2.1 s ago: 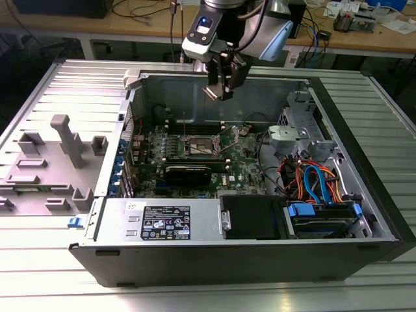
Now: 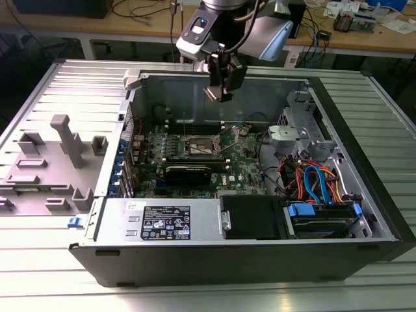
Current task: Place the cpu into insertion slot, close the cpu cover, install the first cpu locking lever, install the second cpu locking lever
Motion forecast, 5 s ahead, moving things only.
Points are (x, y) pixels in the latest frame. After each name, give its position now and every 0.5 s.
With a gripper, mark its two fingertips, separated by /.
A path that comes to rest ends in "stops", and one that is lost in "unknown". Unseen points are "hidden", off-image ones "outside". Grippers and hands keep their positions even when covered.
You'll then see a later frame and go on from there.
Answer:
gripper: (225, 100)/(215, 87) (224, 101)/(216, 88) (224, 102)/(217, 89) (223, 104)/(218, 90) (222, 105)/(219, 92) (221, 107)/(220, 93) (221, 107)/(220, 93) (221, 107)/(220, 93) (221, 107)/(220, 94) (220, 107)/(220, 94) (218, 109)/(217, 96)

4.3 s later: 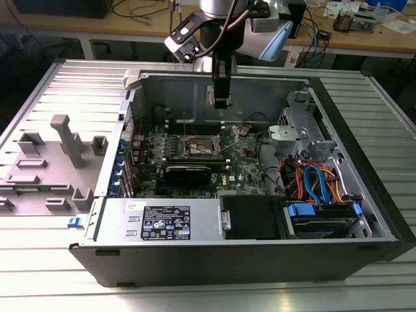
silver square CPU: (220, 96) (217, 99) (213, 100) (209, 101) (209, 101) (209, 101) (209, 102) (209, 103) (208, 106) (207, 108) (206, 111)
gripper: (220, 107)/(220, 94) (219, 108)/(219, 95) (211, 111)/(210, 97) (210, 111)/(209, 97) (210, 111)/(209, 97) (209, 111)/(209, 97) (209, 111)/(209, 97) (209, 112)/(209, 98) (208, 115)/(207, 102) (207, 118)/(206, 104) (207, 120)/(205, 106)

